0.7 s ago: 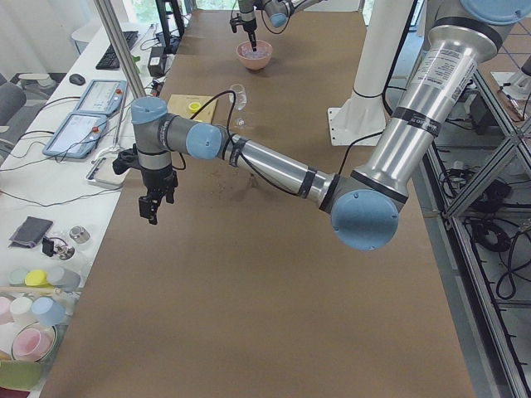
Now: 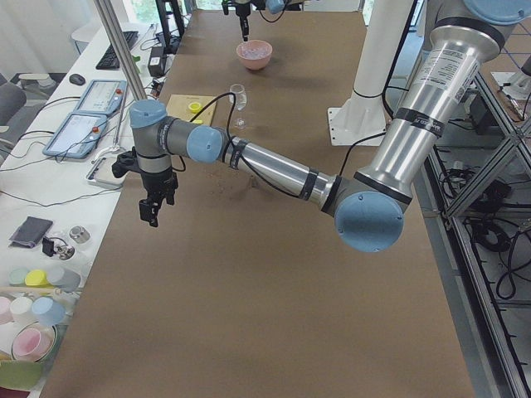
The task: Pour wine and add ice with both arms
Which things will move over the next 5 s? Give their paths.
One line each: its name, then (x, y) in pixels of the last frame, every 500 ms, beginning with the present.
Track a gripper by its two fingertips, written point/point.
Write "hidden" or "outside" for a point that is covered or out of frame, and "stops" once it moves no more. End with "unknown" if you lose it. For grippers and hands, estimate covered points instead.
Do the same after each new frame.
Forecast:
clear ice cube: (246, 41) (241, 54) (235, 66) (232, 76) (233, 77) (235, 81) (238, 104) stops
robot's left gripper: (155, 226)/(170, 206) (159, 251)/(175, 229) (166, 274)/(182, 250) (171, 276)/(185, 251) (170, 275)/(185, 250) (169, 274)/(184, 249) (169, 273)/(184, 248) (169, 271)/(183, 244) (174, 276)/(188, 248) (182, 302)/(196, 272) (199, 304)/(208, 272)
robot's right gripper: (246, 43)/(245, 41) (235, 41)/(235, 39) (233, 59)/(233, 58) (233, 79)/(233, 78) (235, 82)/(235, 81) (233, 79)/(234, 77) (230, 47)/(232, 47) (237, 27)/(237, 26) (248, 23)/(246, 17) (258, 9)/outside (262, 1)/outside

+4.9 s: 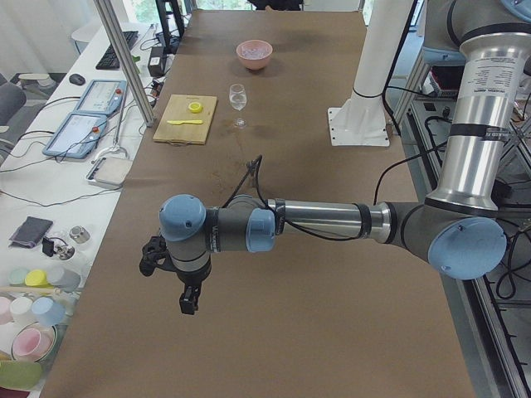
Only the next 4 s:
robot's left gripper: (194, 308)/(204, 275) (216, 303)/(223, 271) (213, 295)/(220, 264) (209, 290)/(216, 260) (209, 290)/(216, 259) (209, 289)/(216, 259) (209, 288)/(216, 258) (215, 294)/(222, 264) (218, 297)/(224, 266)

